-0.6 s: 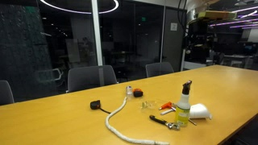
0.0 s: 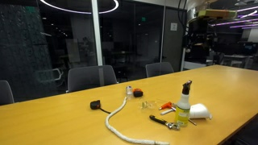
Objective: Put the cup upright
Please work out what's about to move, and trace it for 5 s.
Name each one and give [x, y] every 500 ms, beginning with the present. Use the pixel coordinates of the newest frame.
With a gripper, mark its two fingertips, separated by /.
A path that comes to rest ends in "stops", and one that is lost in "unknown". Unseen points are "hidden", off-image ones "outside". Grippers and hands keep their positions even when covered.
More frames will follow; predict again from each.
clear plastic cup: [148, 105] [148, 105] [148, 105] [148, 105] [148, 105] [148, 105] [148, 105] [148, 105] [148, 105] [152, 105] [154, 104]
gripper: [207, 57]/[191, 57] [207, 57]/[191, 57] [206, 58]/[191, 58] [192, 57]/[177, 57] [160, 64]/[146, 64] [145, 75]/[131, 77] [144, 88]/[132, 92] [154, 93]/[143, 99] [154, 96]/[143, 103] [158, 100]/[152, 105] [158, 101]/[157, 102]

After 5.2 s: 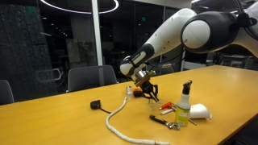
clear plastic cup: [154, 104] [148, 98] [142, 94] [141, 94] [141, 95] [142, 97] [142, 99] stops
gripper: [158, 101]/[157, 102] [153, 97]/[151, 98] [148, 92]/[146, 92] [146, 89]/[145, 89] [147, 93]/[146, 93] [148, 99]/[147, 99] [149, 99]/[147, 99] [150, 99]/[146, 98] [153, 97]/[142, 93] [153, 95]/[141, 90] [153, 95]/[141, 90]

